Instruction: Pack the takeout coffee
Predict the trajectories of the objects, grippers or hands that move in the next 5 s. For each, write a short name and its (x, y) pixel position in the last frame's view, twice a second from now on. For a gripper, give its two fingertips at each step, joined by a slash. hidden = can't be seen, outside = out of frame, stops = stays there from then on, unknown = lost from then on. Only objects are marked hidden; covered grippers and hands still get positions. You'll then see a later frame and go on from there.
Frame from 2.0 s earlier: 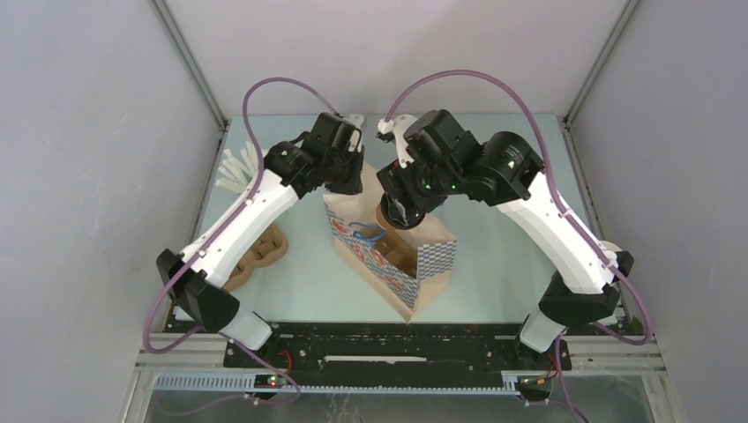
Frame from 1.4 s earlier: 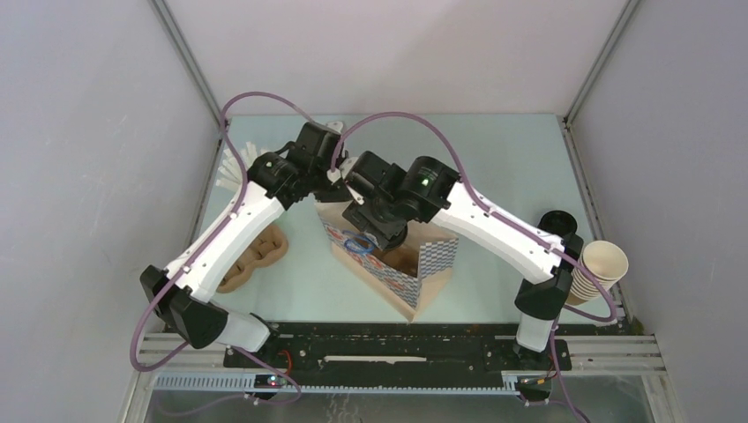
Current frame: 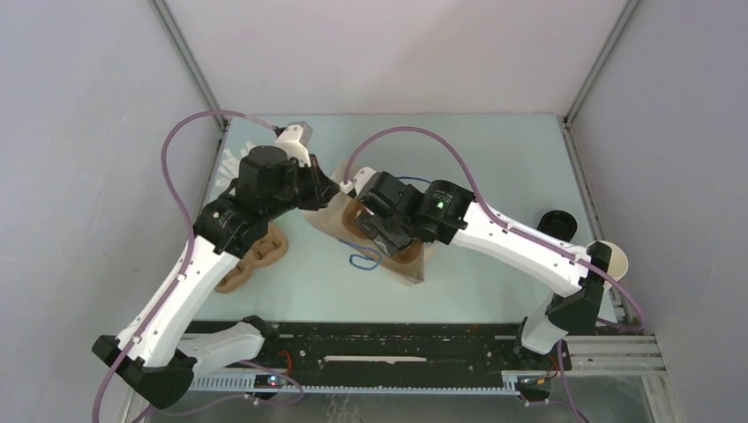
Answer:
checkered paper bag with blue handles: (373, 228) (373, 229) (380, 222) (380, 223) (387, 221) (388, 220) (389, 219) (388, 220) (389, 217) (379, 213) (374, 208)
robot's left gripper: (338, 187)/(338, 187) (340, 188)/(340, 188) (343, 181)/(343, 181) (342, 182)/(342, 182) (340, 187)/(340, 187) (340, 188)/(340, 188) (339, 189)/(339, 189) (338, 188)/(338, 188) (338, 195)/(338, 195) (324, 205)/(324, 205) (295, 197)/(312, 198)
robot's right gripper: (385, 241)/(404, 218) (384, 244)/(402, 220) (384, 236)/(402, 214) (367, 223)/(384, 200) (363, 216)/(380, 194) (368, 223)/(385, 200) (367, 220)/(383, 198) (371, 223)/(387, 201) (370, 228)/(385, 206) (365, 241)/(375, 218) (361, 240)/(368, 218)

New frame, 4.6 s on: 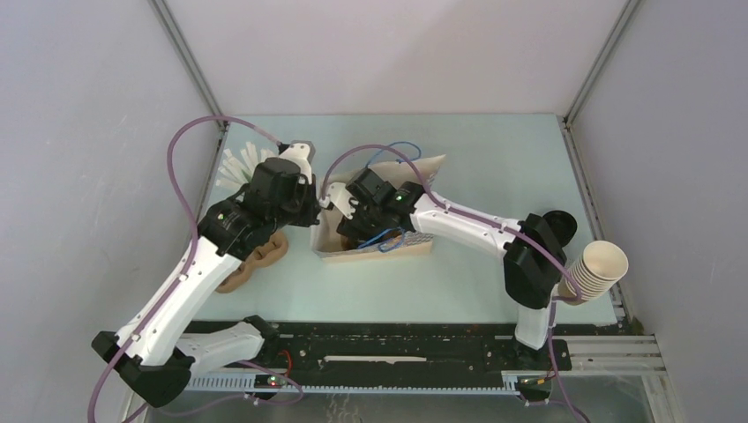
robot's left gripper: (320, 207)/(320, 207) (288, 193)/(307, 194) (254, 192)/(276, 194) (245, 198)/(269, 200) (246, 198)/(268, 200) (251, 196)/(271, 198) (256, 194)/(274, 195) (263, 191)/(280, 191) (277, 189)/(302, 188) (299, 187)/(327, 184) (311, 193)/(336, 190)
robot's right gripper: (363, 242)/(372, 219) (359, 240)/(366, 217) (355, 239)/(362, 217) (355, 242)/(363, 220) (352, 241)/(361, 219) (351, 235)/(361, 214) (357, 238)/(371, 213) (362, 234)/(379, 208) (365, 217)/(385, 190) (378, 195)/(404, 169) (432, 177)/(467, 173)

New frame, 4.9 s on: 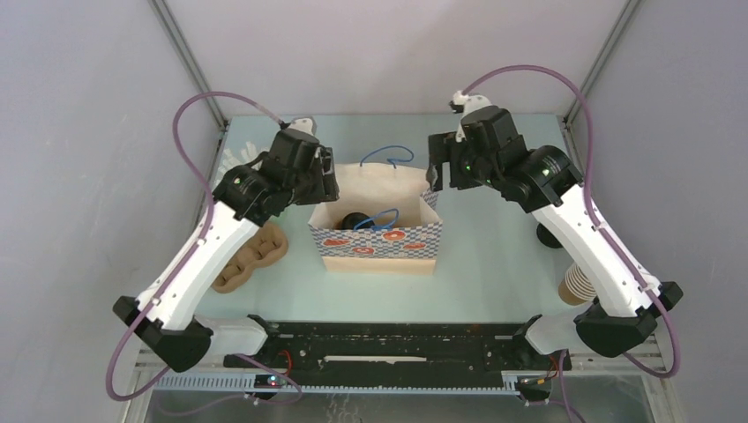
brown coffee cup with black lid: (356, 227) (356, 227) (353, 227) (354, 213) (354, 202) (353, 200) (353, 210) (356, 226) hidden hidden hidden
checkered paper bag with blue handles: (376, 219) (376, 219) (376, 219) (375, 204) (375, 192) (379, 193) (383, 196) (389, 208) stops
brown pulp cup carrier: (375, 230) (375, 230) (374, 230) (375, 216) (376, 203) (376, 204) (376, 215) (379, 228) hidden hidden hidden
robot's left gripper: (311, 191)/(336, 188) (312, 194)/(324, 193) (316, 193)/(316, 193) (314, 180)/(314, 180) (323, 167)/(323, 167) (333, 162)/(333, 162) (343, 170)/(343, 170) (319, 177)/(347, 180) (229, 161)/(264, 149) (228, 167)/(242, 161) (236, 156)/(250, 150)
robot's right gripper: (428, 176)/(463, 169) (422, 189)/(449, 191) (429, 189)/(432, 189) (430, 187)/(430, 187) (413, 186)/(413, 186) (415, 187)/(415, 187) (433, 190)/(433, 190) (426, 176)/(444, 174) (449, 156)/(484, 152) (468, 161)/(502, 157) (480, 158)/(514, 155)

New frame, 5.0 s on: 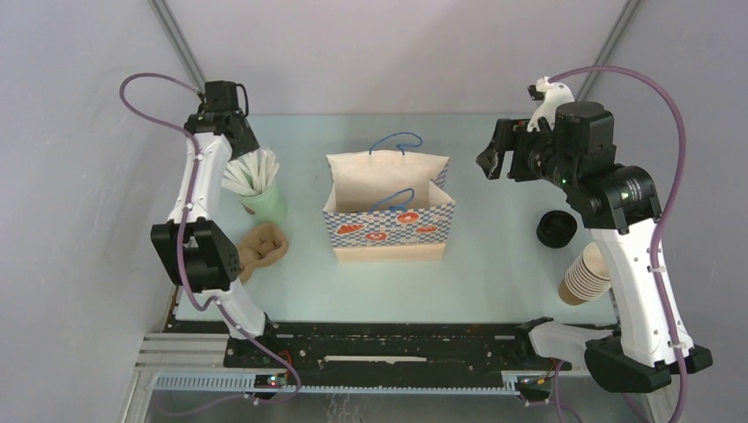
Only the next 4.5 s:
white wrapped straw: (248, 174) (248, 173) (244, 167) (235, 163) (236, 161) (275, 127) (342, 123) (369, 158) (366, 191) (363, 213)
robot's left gripper: (236, 156)/(250, 150) (243, 152)/(246, 150) (243, 145)/(243, 145) (204, 121)/(204, 121) (214, 121)/(214, 121) (236, 87)/(236, 87) (320, 96)/(320, 96) (353, 115)/(353, 115) (348, 149)/(375, 148) (267, 103)/(307, 97)
robot's right gripper: (480, 157)/(514, 155) (482, 154)/(516, 152) (478, 155)/(510, 152) (469, 160)/(501, 156) (470, 160)/(501, 156) (469, 161)/(501, 157) (470, 161)/(503, 156) (473, 159)/(506, 155) (478, 160)/(511, 157) (494, 149)/(532, 149)

